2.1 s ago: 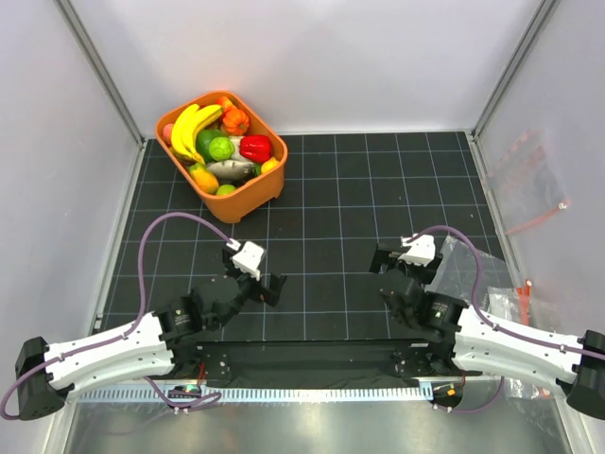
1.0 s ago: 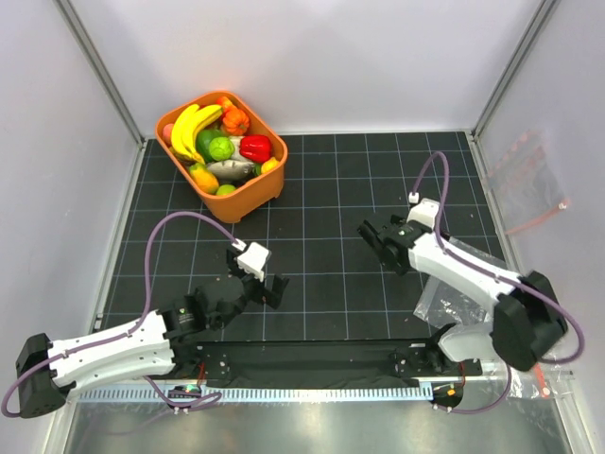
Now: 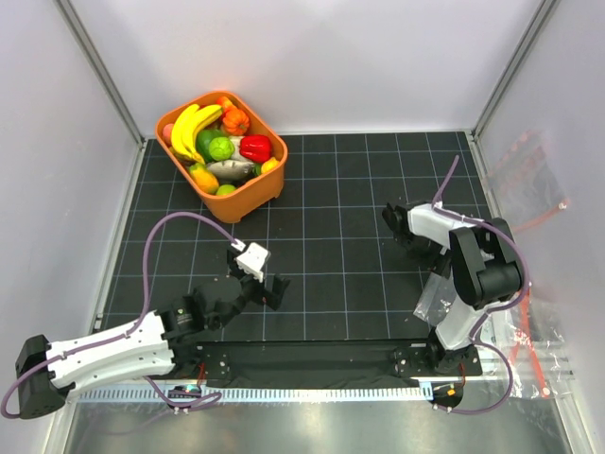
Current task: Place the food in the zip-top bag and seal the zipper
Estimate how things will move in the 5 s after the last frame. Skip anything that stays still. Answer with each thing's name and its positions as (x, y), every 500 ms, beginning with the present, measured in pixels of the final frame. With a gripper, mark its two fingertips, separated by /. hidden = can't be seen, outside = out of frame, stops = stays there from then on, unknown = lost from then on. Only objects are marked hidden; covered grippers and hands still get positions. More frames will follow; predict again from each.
clear zip-top bag with orange zipper: (475, 288) (478, 289) (468, 286) (389, 244) (330, 231) (331, 234) (318, 244) (329, 253) (340, 261) (344, 265) (344, 265)
robot's left gripper: (259, 259)/(289, 278) (259, 258)/(288, 276) (261, 259)/(290, 279) (256, 256)/(286, 274) (252, 254)/(283, 270) (251, 253)/(282, 269) (248, 252)/(280, 268) (245, 253)/(277, 268) (247, 254)/(278, 269) (237, 252)/(271, 262) (215, 252)/(250, 253)
robot's right gripper: (427, 267)/(449, 278) (445, 283)/(447, 284) (429, 265)/(429, 265) (363, 240)/(363, 240) (338, 233)/(338, 233) (343, 230)/(343, 230) (323, 223)/(323, 223) (369, 247)/(373, 248) (381, 245)/(407, 248) (345, 249)/(372, 249) (302, 250)/(329, 250)

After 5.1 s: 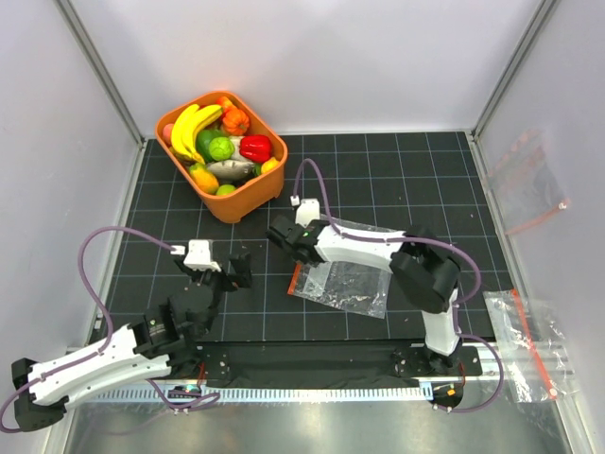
clear zip-top bag with orange zipper: (344, 265) (355, 266) (367, 267) (371, 268) (377, 269) (395, 269) (410, 270) (410, 270) (410, 270) (412, 270) (404, 266)
robot's left gripper: (213, 252)/(249, 253) (218, 254)/(254, 256) (219, 254)/(255, 257) (221, 255)/(257, 258) stops
robot's right gripper: (298, 253)/(325, 252) (310, 251)/(318, 251) (320, 252)/(328, 252) (318, 252)/(339, 251) (334, 257)/(350, 256) (354, 259)/(365, 257) (373, 262)/(381, 261) (370, 261)/(381, 260) (354, 260)/(366, 257) (372, 264)/(383, 262) (376, 259)/(376, 259)

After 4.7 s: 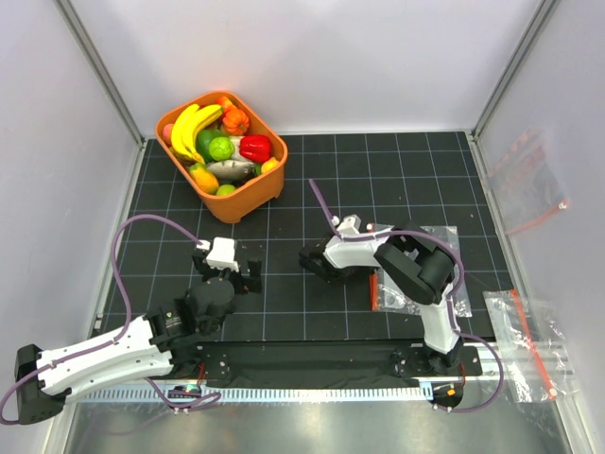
clear zip-top bag with orange zipper: (418, 270) (392, 262) (356, 262) (346, 260) (343, 258) (341, 257) (337, 254) (338, 249) (338, 247) (329, 261) (328, 265)
robot's left gripper: (224, 255)/(259, 260) (234, 254)/(268, 262) (262, 252)/(294, 261) (289, 243)/(322, 251) (301, 242)/(324, 245) (315, 243)/(315, 243) (312, 242)/(312, 242) (310, 236)/(318, 238) (306, 243)/(318, 245) (296, 240)/(300, 241) (288, 245)/(290, 245)
robot's right gripper: (380, 263)/(382, 262) (360, 256)/(360, 256) (337, 255)/(337, 255) (331, 252)/(331, 252) (330, 250)/(330, 250) (338, 251)/(339, 251) (339, 249)/(342, 249) (337, 243)/(337, 243) (338, 239)/(338, 239) (360, 242)/(366, 241) (371, 243)/(380, 241)

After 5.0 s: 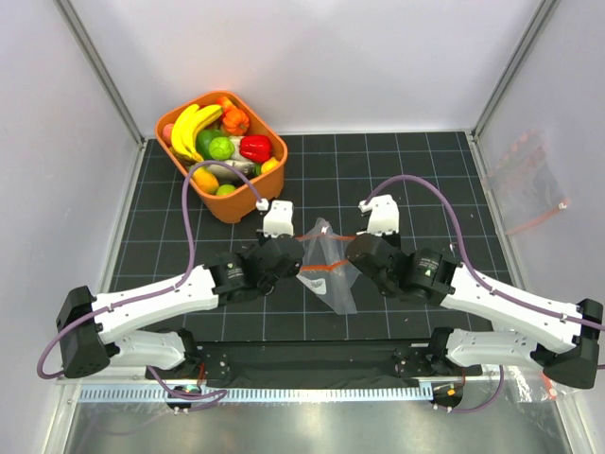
clear zip-top bag with orange zipper: (328, 266) (333, 265) (361, 263) (371, 268) (374, 265) (376, 265) (379, 263) (384, 260) stops
robot's left gripper: (288, 245)/(290, 245) (293, 244)/(294, 245) (312, 254)/(313, 254) (317, 260)/(325, 261) (315, 256)/(330, 258) (315, 263)/(327, 264) (320, 254)/(341, 257) (307, 243)/(334, 246) (246, 191)/(280, 184) (242, 164)/(277, 166) (227, 154)/(259, 149)
robot's right gripper: (372, 242)/(380, 241) (365, 239)/(365, 239) (376, 232)/(376, 232) (377, 244)/(377, 244) (378, 240)/(378, 240) (388, 231)/(388, 231) (380, 238)/(380, 238) stops

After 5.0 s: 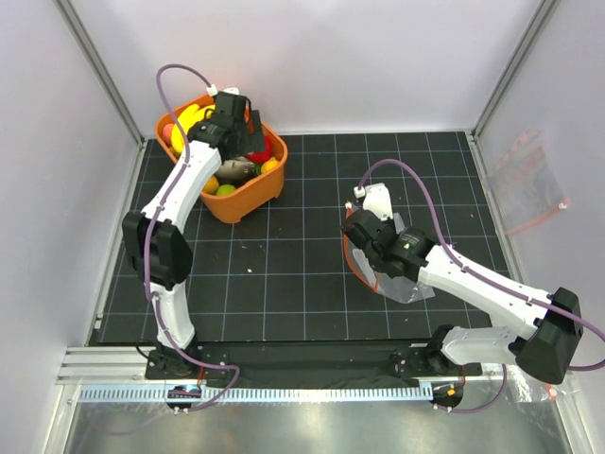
clear zip-top bag with orange zipper: (387, 257) (383, 257) (380, 258) (380, 258) (377, 257) (370, 257) (366, 255) (365, 249) (367, 254) (370, 258) (370, 259)
round light green fruit: hidden (221, 149) (222, 152) (222, 153) (261, 163) (307, 191) (343, 227) (351, 245) (366, 257) (382, 268) (385, 270)
robot's left gripper: (226, 154)/(258, 147) (215, 143)/(244, 131) (213, 154)/(232, 147) (211, 153)/(232, 145) (252, 162)/(273, 156) (292, 186)/(314, 184) (330, 220)/(351, 222) (338, 239)/(359, 242) (335, 241)/(365, 246) (335, 238)/(364, 243) (345, 238)/(350, 239)
robot's right gripper: (379, 238)/(379, 238) (374, 240)/(374, 240) (371, 241)/(371, 241) (372, 240)/(372, 240) (369, 238)/(369, 238) (365, 238)/(365, 238) (363, 235)/(363, 235) (372, 231)/(372, 231) (373, 236)/(373, 236) (375, 236)/(375, 236) (380, 237)/(380, 237)

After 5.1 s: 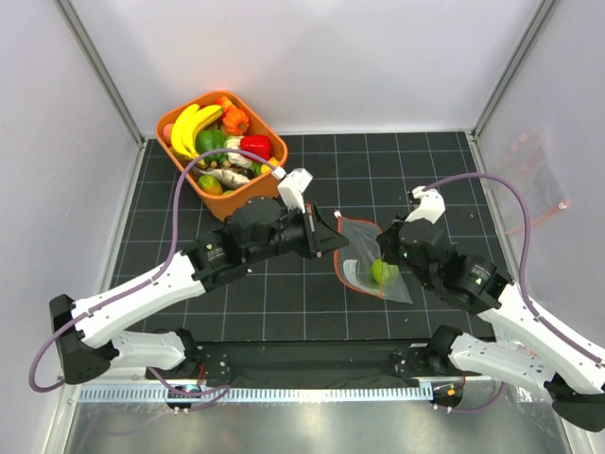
robot's left gripper: (347, 239)/(348, 239) (346, 241)/(346, 241) (343, 233)/(349, 230) (323, 229)/(334, 215) (322, 219)/(322, 219) (312, 214)/(312, 214) (304, 210)/(304, 210) (314, 210)/(314, 210) (316, 207)/(316, 206) (317, 203)/(317, 203) (304, 188)/(304, 188)

